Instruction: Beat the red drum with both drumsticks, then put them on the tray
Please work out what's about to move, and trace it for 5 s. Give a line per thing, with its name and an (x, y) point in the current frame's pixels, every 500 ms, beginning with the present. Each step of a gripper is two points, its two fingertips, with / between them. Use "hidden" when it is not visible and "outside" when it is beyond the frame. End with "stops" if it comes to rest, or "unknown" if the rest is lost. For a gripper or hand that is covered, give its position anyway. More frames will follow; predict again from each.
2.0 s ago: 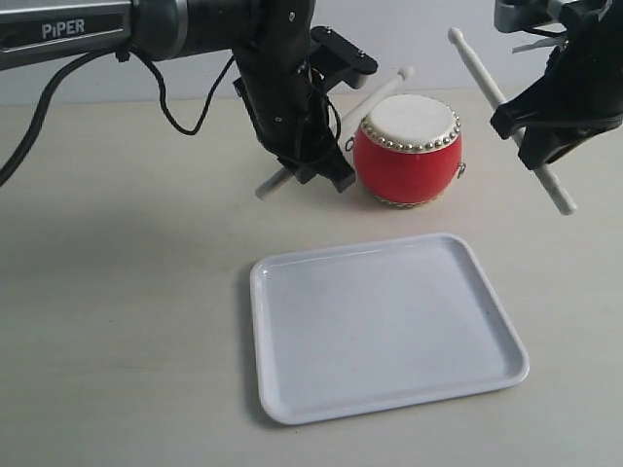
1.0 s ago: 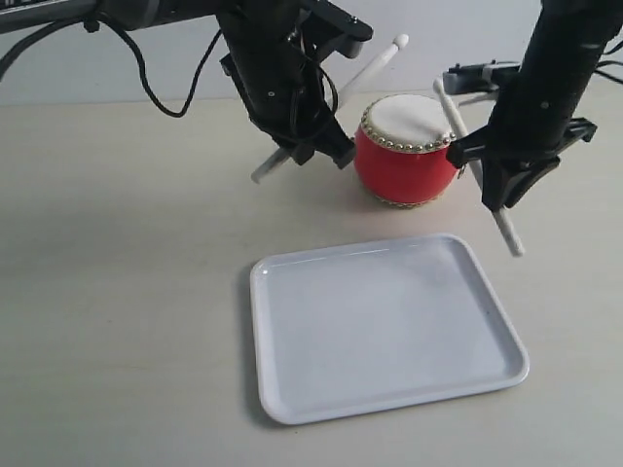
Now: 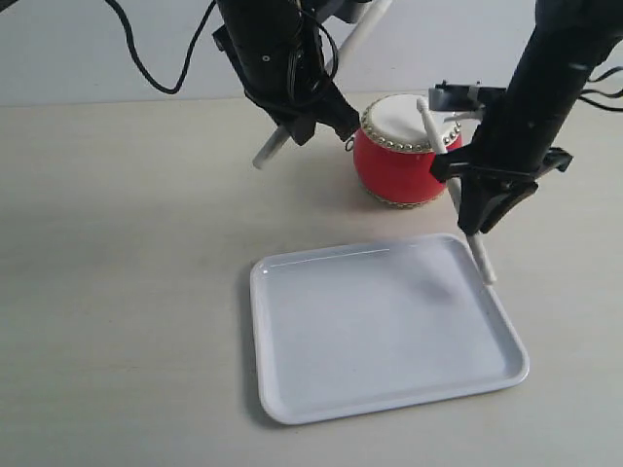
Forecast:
white wooden drumstick: (327, 76) (323, 158) (322, 115) (332, 111) (339, 163) (344, 120) (325, 91) (246, 56) (165, 23) (102, 16) (89, 16)
white wooden drumstick: (456, 192) (480, 123) (463, 157) (463, 138) (488, 69) (499, 53) (500, 53) (500, 76) (486, 77) (461, 52) (431, 70)
robot's left gripper: (296, 130)/(308, 139) (295, 230)/(305, 239) (289, 137)/(301, 146) (294, 138)/(306, 147) (309, 232)/(319, 240) (319, 173)/(330, 182) (294, 141)/(306, 150) (257, 137)/(269, 148) (113, 45)/(129, 53) (103, 43)/(120, 51) (104, 47)/(120, 56)
robot's right gripper: (464, 225)/(476, 223) (484, 139)/(497, 136) (455, 219)/(467, 218) (454, 211)/(466, 210) (489, 89)/(503, 87) (490, 87)/(504, 86) (491, 88)/(504, 85) (492, 116)/(505, 113) (491, 118)/(504, 114) (456, 85)/(466, 80) (431, 130)/(439, 122)

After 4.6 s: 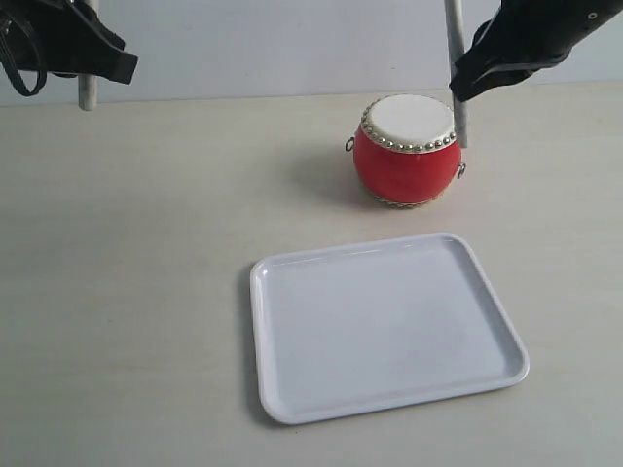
white wooden drumstick: (457, 47) (425, 76) (394, 104) (362, 133) (388, 200) (386, 219) (384, 239) (384, 247) (378, 252) (371, 258) (371, 256)
robot's left gripper: (104, 43)/(120, 51) (104, 50)/(120, 59) (104, 51)/(120, 60) (104, 51)/(120, 60) (104, 51)/(120, 60) (103, 55)/(119, 64) (103, 56)/(119, 65) (103, 56)/(119, 65) (103, 53)/(119, 62) (108, 28)/(125, 35) (111, 52)/(127, 60)
robot's right gripper: (452, 96)/(462, 90) (440, 136)/(447, 126) (425, 147)/(427, 135) (417, 163)/(416, 149) (444, 221)/(442, 207) (435, 239)/(431, 224) (439, 261)/(436, 247) (439, 260)/(437, 246) (436, 267)/(434, 252) (421, 285)/(421, 270) (418, 286)/(418, 272)

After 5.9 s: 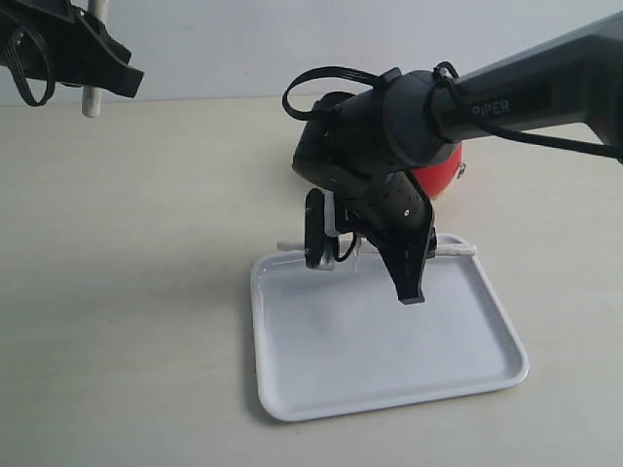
white wooden drumstick: (97, 20) (97, 20) (97, 20) (100, 20) (112, 21) (123, 21) (138, 21) (154, 19) (162, 17) (165, 16) (228, 5)
white wooden drumstick: (378, 248) (361, 261) (361, 268) (368, 276) stops
robot's left gripper: (111, 53)/(127, 62) (111, 53)/(127, 62) (111, 53)/(127, 62) (111, 53)/(127, 62) (126, 51)/(142, 58) (138, 41)/(152, 41) (180, 42)/(190, 39) (197, 29)/(205, 25) (202, 25)/(209, 20) (199, 26)/(212, 18) (126, 38)/(166, 19)
robot's right gripper: (428, 259)/(427, 245) (413, 271)/(411, 257) (411, 280)/(409, 265) (424, 289)/(418, 253) (360, 228)/(369, 188) (249, 186)/(273, 162) (166, 97)/(195, 78) (166, 89)/(195, 69) (170, 85)/(181, 78) (170, 84)/(181, 76) (241, 76)/(253, 70)

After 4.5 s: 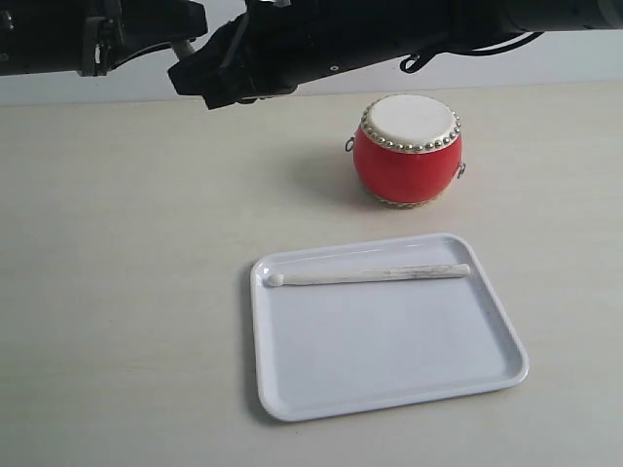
white wooden drumstick: (165, 16) (228, 5) (308, 140) (380, 269) (382, 326) (381, 330) (380, 340) (380, 360) stops
robot's left gripper: (199, 26)/(212, 18) (126, 38)/(166, 19) (63, 40)/(104, 18) (63, 41)/(104, 19) (67, 41)/(106, 18) (68, 40)/(107, 18) (68, 40)/(107, 18) (68, 42)/(108, 21) (91, 34)/(106, 25) (106, 28)/(106, 28) (83, 50)/(83, 50)
robot's right gripper: (170, 84)/(181, 76) (241, 76)/(253, 70) (395, 176)/(395, 163) (474, 274)/(468, 260) (480, 332)/(475, 317) (481, 347)/(476, 333) (478, 351)/(470, 322) (476, 341)/(466, 297) (487, 207)/(505, 152) (521, 79)/(529, 73) (485, 122)/(486, 122)

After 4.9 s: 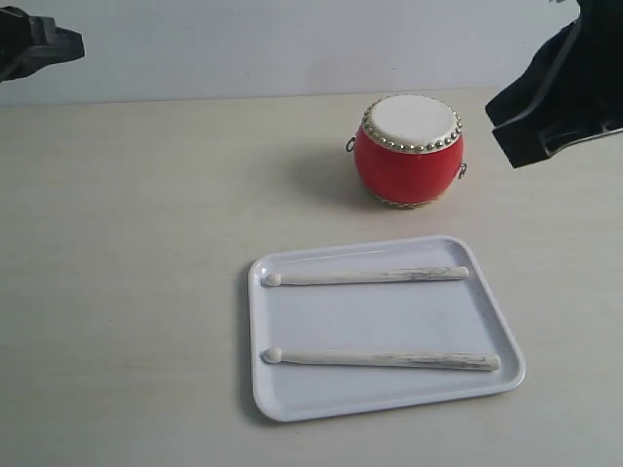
robot's left gripper: (84, 43)/(85, 43) (121, 54)/(121, 54) (112, 54)/(112, 54) (112, 50)/(113, 50) (5, 34)/(5, 34) outside outside outside outside outside outside
robot's right gripper: (497, 121)/(497, 121) (472, 125)/(472, 124) (527, 63)/(528, 63) outside outside outside outside outside stops

